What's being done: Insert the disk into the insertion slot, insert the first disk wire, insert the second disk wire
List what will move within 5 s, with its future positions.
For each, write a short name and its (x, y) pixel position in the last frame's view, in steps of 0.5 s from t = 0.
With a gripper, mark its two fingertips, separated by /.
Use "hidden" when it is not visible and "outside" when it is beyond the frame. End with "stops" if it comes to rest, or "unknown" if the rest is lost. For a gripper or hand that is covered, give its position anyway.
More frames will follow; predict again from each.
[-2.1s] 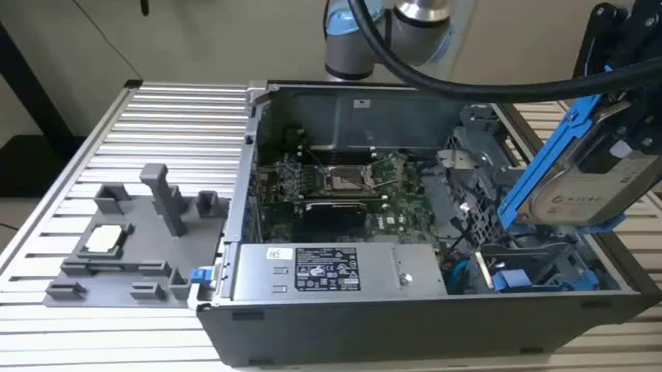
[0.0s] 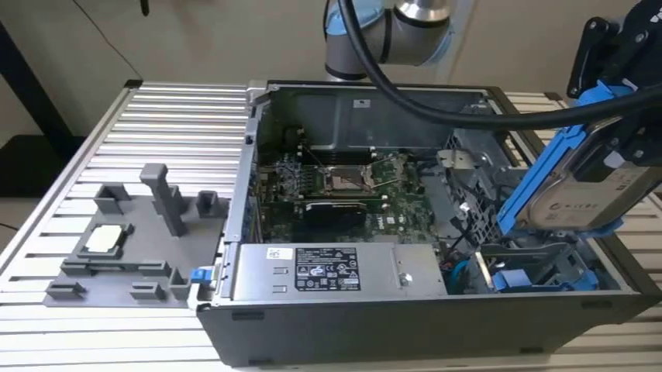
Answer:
hard disk in blue caddy: (597, 170) (594, 174) (591, 178) (588, 181) (585, 185) (583, 189) (582, 194) (580, 198) (577, 203) (575, 206) (573, 210)
gripper: (570, 159)/(585, 178) (567, 163)/(582, 182) (563, 168)/(578, 187) (560, 172)/(575, 191) (557, 176)/(572, 195) (555, 181)/(569, 199) (554, 184)/(568, 203) (553, 188)/(567, 207) (551, 193)/(564, 211) (547, 198)/(561, 216) (545, 201)/(558, 219)

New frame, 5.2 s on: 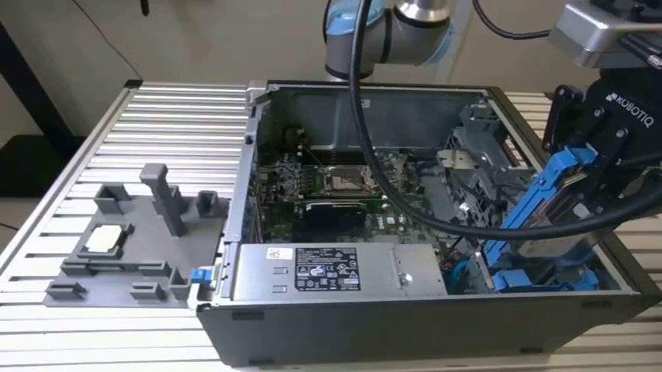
hard disk in blue caddy: (572, 212) (570, 215) (568, 218) (566, 222) (562, 227) (559, 232) (554, 238) (551, 243) (548, 246) (547, 247) (541, 253)
gripper: (546, 201)/(559, 220) (544, 204)/(557, 222) (542, 206)/(555, 225) (540, 210)/(552, 228) (536, 215)/(548, 233) (532, 221)/(543, 239) (527, 226)/(539, 244) (523, 231)/(534, 249) (521, 234)/(531, 252) stops

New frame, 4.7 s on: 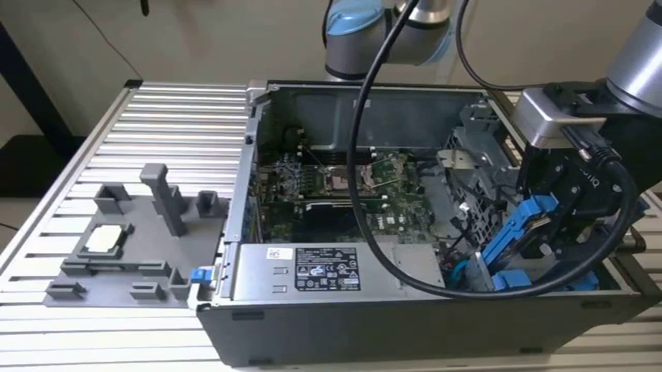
hard disk in blue caddy: (546, 248) (538, 256) (530, 264) (522, 272) stops
gripper: (520, 235)/(530, 253) (518, 232)/(532, 257) (520, 230)/(534, 254) (524, 226)/(539, 250) (530, 223)/(545, 248) (538, 214)/(554, 239) (544, 211)/(560, 235) (557, 209)/(574, 234) (569, 207)/(588, 232) (568, 204)/(587, 228) (562, 198)/(580, 221)

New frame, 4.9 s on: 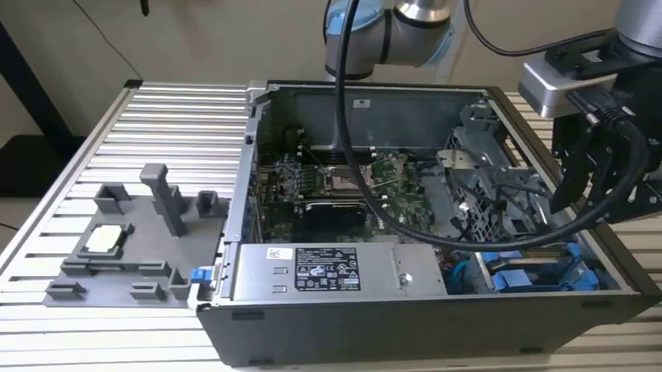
gripper: (563, 199)/(581, 222) (562, 198)/(580, 221) (559, 195)/(577, 218) (555, 191)/(572, 214) (554, 191)/(572, 213) (553, 192)/(571, 214) (553, 193)/(570, 214) (558, 199)/(565, 208) stops

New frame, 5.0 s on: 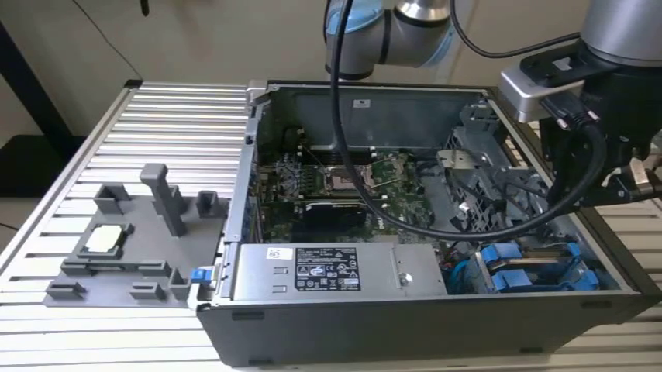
gripper: (557, 201)/(562, 208) (557, 204)/(562, 211) (556, 207)/(562, 213) (556, 209)/(561, 216) (554, 211)/(559, 218) (553, 213)/(558, 220) (553, 215)/(558, 222) (556, 218)/(561, 225) (559, 222)/(565, 229) (559, 226)/(564, 233) (557, 228)/(562, 235)

